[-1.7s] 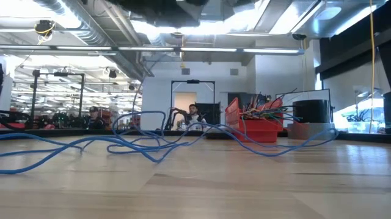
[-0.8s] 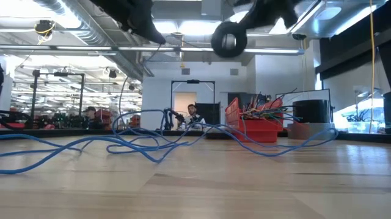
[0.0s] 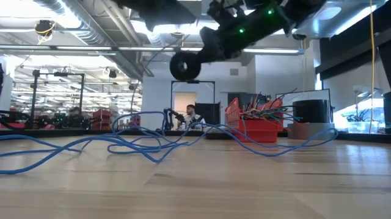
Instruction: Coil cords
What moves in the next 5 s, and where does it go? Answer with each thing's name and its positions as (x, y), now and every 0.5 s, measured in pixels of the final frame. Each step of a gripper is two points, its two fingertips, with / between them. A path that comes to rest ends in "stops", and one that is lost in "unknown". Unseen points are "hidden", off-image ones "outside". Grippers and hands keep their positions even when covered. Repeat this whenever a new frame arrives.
black spool: (185, 66) (175, 46) (176, 44) (180, 45) (183, 45) (185, 40) (185, 32) hidden (212, 11) (201, 58) (193, 57)
robot's left gripper: (195, 21)/(195, 21) (199, 31)/(199, 31) (196, 40)/(196, 40) (203, 23)/(203, 23) (192, 21)/(193, 21) (171, 28)/(172, 28) (187, 4)/(187, 4) (182, 41)/(182, 41) (170, 41)/(170, 41) (179, 25)/(179, 25) (193, 25)/(193, 25)
robot's right gripper: (194, 61)/(194, 61) (184, 41)/(184, 42) (196, 7)/(196, 8) (198, 30)/(198, 30) (193, 42)/(193, 42) (195, 41)/(195, 41) (194, 25)/(195, 26) outside (224, 7)/(224, 8) (208, 54)/(208, 54) (194, 52)/(195, 52)

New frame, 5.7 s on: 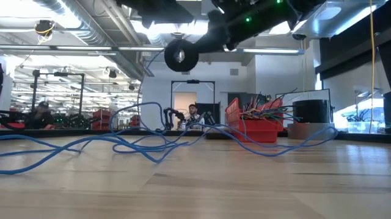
blue cord: (155, 135) (156, 135) (157, 136) (157, 136) (160, 136) (163, 136) stops
black spool: (181, 55) (179, 39) (183, 12) hidden hidden hidden (216, 47) (214, 68) (195, 71) (175, 58) (169, 58)
robot's left gripper: (192, 20)/(192, 20) (203, 17)/(203, 17) (200, 26)/(200, 26) (197, 33)/(197, 33) (195, 38)/(196, 38) (188, 51)/(188, 51) (173, 45)/(173, 45) (169, 37)/(169, 37) (179, 21)/(179, 21) (192, 19)/(192, 19) (183, 3)/(183, 3)
robot's right gripper: (191, 51)/(191, 52) (187, 34)/(187, 34) (190, 7)/(190, 7) outside outside outside (226, 24)/(226, 24) (217, 62)/(217, 62) (201, 70)/(201, 70) (182, 50)/(182, 51) (183, 58)/(183, 58)

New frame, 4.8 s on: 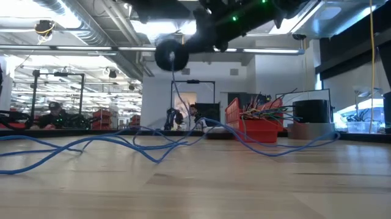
blue cord: (166, 136) (161, 131) (161, 131) (161, 131) (161, 129) (163, 128) (166, 128) (170, 128) (174, 129) (177, 131) (177, 131)
black spool: (172, 55) (166, 61) (162, 48) (168, 33) (172, 5) hidden hidden hidden hidden hidden hidden
robot's left gripper: (188, 14)/(188, 14) outside (202, 7)/(202, 7) (200, 17)/(200, 17) (200, 19)/(200, 19) (205, 1)/(205, 1) (202, 19)/(202, 19) (187, 20)/(187, 20) (179, 54)/(179, 54) (191, 47)/(193, 45) (234, 31)/(235, 21)
robot's right gripper: (182, 54)/(183, 54) (177, 58)/(177, 58) (175, 42)/(175, 42) (180, 25)/(180, 25) outside outside outside outside outside outside outside

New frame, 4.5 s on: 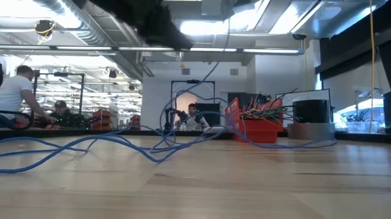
blue cord: (177, 131) (177, 131) (177, 131) (169, 131) (164, 127) (169, 127) (174, 127) (176, 127) (177, 128) (178, 128) (180, 131)
black spool: hidden hidden hidden hidden (207, 30) (194, 46) (184, 58) hidden hidden hidden hidden
robot's left gripper: (191, 47)/(193, 45) (234, 31)/(235, 21) (237, 37)/(237, 35) (170, 52)/(170, 52) (163, 22)/(163, 22) (184, 4)/(184, 4) (198, 6)/(198, 6) (200, 19)/(200, 19) (202, 29)/(202, 29) (204, 35)/(204, 35) (203, 40)/(203, 39)
robot's right gripper: outside outside outside outside (213, 27)/(213, 27) (199, 58)/(199, 57) (187, 43)/(188, 43) (189, 3)/(189, 3) outside outside outside

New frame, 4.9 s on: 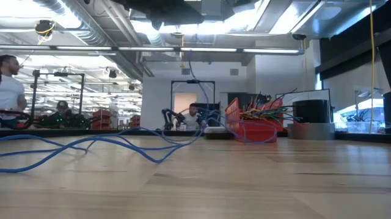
robot's left gripper: (203, 39)/(203, 39) (200, 45)/(200, 45) (198, 51)/(198, 51) (195, 57)/(195, 57) (193, 61)/(193, 61) (187, 70)/(187, 70) (178, 38)/(178, 35) (221, 13)/(223, 7) (244, 32)/(248, 29) (238, 50)/(240, 47) (224, 60)/(224, 60)

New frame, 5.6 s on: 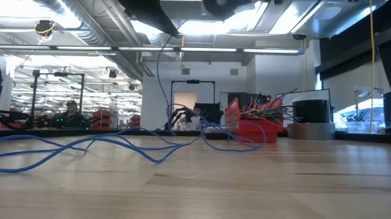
blue cord: (175, 134) (175, 133) (177, 133) (180, 133) (181, 133) (175, 132) (168, 130) (167, 128) (166, 130) (165, 131) (169, 132)
black spool: (220, 2) (209, 39) (196, 43) hidden hidden hidden (229, 37) (223, 64) (216, 10) hidden hidden
robot's left gripper: (177, 34)/(177, 34) (190, 20)/(190, 20) (211, 33)/(211, 32) (214, 47)/(215, 47) (213, 52)/(213, 52) (187, 58)/(187, 58) (161, 46)/(161, 46) (158, 39)/(158, 39) (150, 50)/(150, 50) (161, 54)/(161, 54) (182, 64)/(182, 64)
robot's right gripper: outside (219, 44)/(219, 44) (205, 36)/(205, 36) outside outside outside (232, 32)/(231, 32) (227, 53)/(227, 53) outside outside outside

